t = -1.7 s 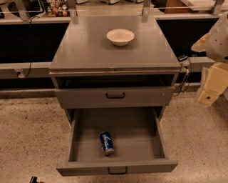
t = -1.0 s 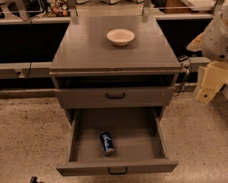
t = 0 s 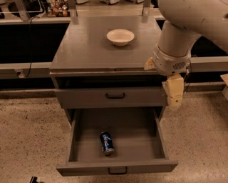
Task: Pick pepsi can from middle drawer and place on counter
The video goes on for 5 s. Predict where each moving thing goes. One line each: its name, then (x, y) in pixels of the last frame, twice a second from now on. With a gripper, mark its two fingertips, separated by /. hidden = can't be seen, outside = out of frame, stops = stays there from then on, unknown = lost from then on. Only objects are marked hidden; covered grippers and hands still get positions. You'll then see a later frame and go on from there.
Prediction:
robot gripper: (144, 69)/(173, 109) (135, 71)/(163, 109) (119, 76)/(149, 112) (114, 75)/(146, 110) (106, 83)/(141, 112) (96, 96)/(135, 116) (90, 107)/(130, 118) (87, 117)/(126, 122) (86, 123)/(125, 124) (86, 127)/(123, 128) (88, 138)/(122, 136)

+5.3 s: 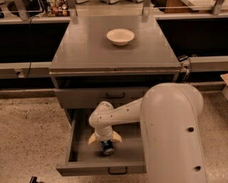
blue pepsi can: (107, 143) (107, 143) (108, 143) (109, 141) (110, 136) (113, 127) (116, 116) (118, 104) (123, 91) (129, 81) (134, 74)
robot gripper: (89, 144)/(121, 142) (93, 147)/(121, 145) (99, 148)/(117, 147) (101, 146)/(118, 146) (102, 140)/(119, 142) (105, 133)/(123, 134) (107, 123)/(126, 124) (108, 111)/(128, 110) (114, 98)/(134, 96) (120, 88)/(141, 86) (124, 81)/(145, 79)

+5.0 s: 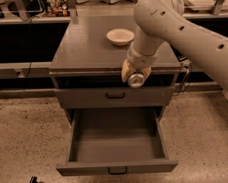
blue pepsi can: (134, 74) (136, 70) (141, 68) (143, 67) (141, 66) (142, 62) (142, 53) (145, 51) (145, 52) stops
robot gripper: (124, 81)/(145, 79) (126, 77)/(148, 74) (131, 74)/(153, 71) (133, 72)/(155, 70) (131, 71)/(153, 69) (131, 66)/(153, 65) (132, 56)/(153, 55) (136, 53)/(156, 53) (136, 54)/(156, 54) (134, 54)/(158, 54) (129, 54)/(161, 56)

